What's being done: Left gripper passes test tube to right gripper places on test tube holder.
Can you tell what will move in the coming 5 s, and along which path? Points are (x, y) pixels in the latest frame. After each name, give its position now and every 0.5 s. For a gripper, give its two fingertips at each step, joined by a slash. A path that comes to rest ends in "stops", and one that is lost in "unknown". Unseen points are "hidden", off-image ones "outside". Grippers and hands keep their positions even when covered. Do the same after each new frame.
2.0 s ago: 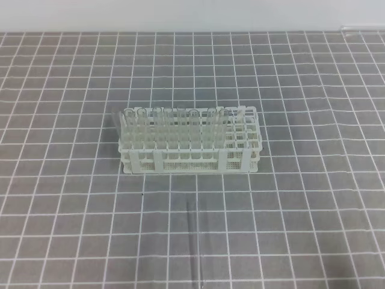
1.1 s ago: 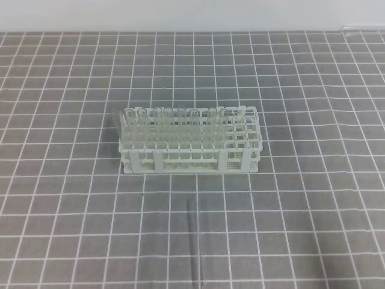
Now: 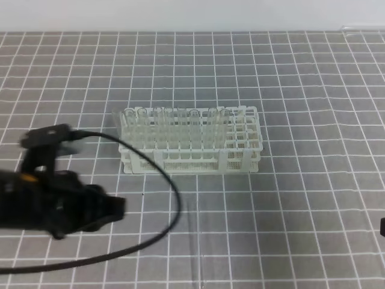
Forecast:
clear glass test tube: (196, 244) (196, 244) (196, 244) (196, 244) (196, 244) (197, 245) (199, 246) (200, 246) (222, 176) (140, 171) (140, 167)
left gripper: (99, 224)/(101, 199) (159, 241)/(184, 224) (183, 253)/(218, 245) (182, 256)/(218, 257) (180, 257)/(214, 267) (184, 258)/(209, 267) (189, 259)/(204, 264) (192, 260)/(201, 262) (212, 189)/(220, 181) (144, 195)/(131, 188) (150, 184)/(136, 177)
right gripper: (381, 232)/(382, 220) (379, 241)/(379, 229) (376, 243)/(377, 230) (373, 241)/(375, 228) (372, 241)/(373, 228) (371, 242)/(372, 229) (370, 243)/(372, 230) (370, 244)/(371, 231) (366, 226)/(367, 212) (300, 212)/(300, 197) (211, 184)/(206, 173)

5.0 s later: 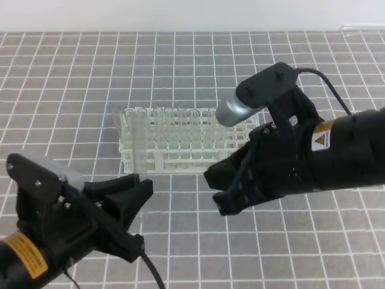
clear glass test tube: (140, 167) (151, 162) (164, 167) (167, 166) (168, 162) (168, 161) (168, 162) (168, 165) (174, 170) (197, 170) (197, 176)
left gripper: (150, 184)/(136, 177) (161, 178)/(147, 171) (173, 183)/(159, 174) (175, 182)/(162, 173) (175, 179)/(161, 170) (175, 177)/(162, 169) (175, 178)/(163, 170) (176, 181)/(164, 172) (153, 198)/(139, 177) (90, 200)/(83, 190) (60, 258)/(49, 247)
right gripper: (211, 184)/(206, 173) (239, 162)/(244, 150) (218, 160)/(229, 144) (188, 148)/(208, 130) (159, 134)/(189, 113) (144, 124)/(176, 107) (151, 124)/(174, 116) (153, 126)/(174, 120) (158, 132)/(177, 124) (179, 135)/(199, 127) (177, 142)/(196, 134)

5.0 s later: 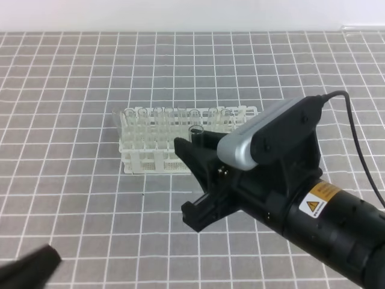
clear glass test tube: (197, 176) (202, 177) (204, 177) (224, 163) (233, 128) (247, 111) (244, 108) (237, 110) (233, 112) (237, 109) (241, 110)
left gripper: (60, 258)/(49, 247) (69, 278)/(60, 269) stops
right gripper: (177, 142)/(196, 134) (183, 143)/(202, 134) (185, 142)/(204, 134) (206, 128)/(224, 120) (220, 91)/(237, 84) (237, 75)/(253, 70) (236, 73)/(250, 68) (228, 76)/(241, 72) (224, 78)/(237, 73) (228, 73)/(242, 69) (232, 75)/(247, 71)

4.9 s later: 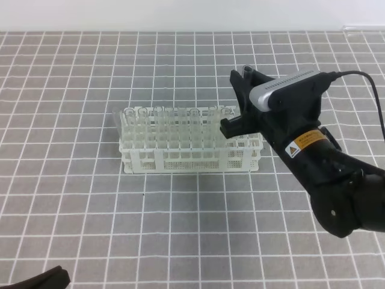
clear glass test tube: (241, 110) (238, 114) (236, 117) (236, 119) (234, 123) (233, 129) (231, 134) stops
right gripper: (233, 74)/(248, 70) (229, 80)/(243, 76) (227, 85)/(241, 81) (227, 88)/(241, 83) (237, 90)/(250, 85) (263, 93)/(273, 84) (288, 95)/(296, 84) (326, 131)/(332, 120) (371, 189)/(378, 180) outside outside

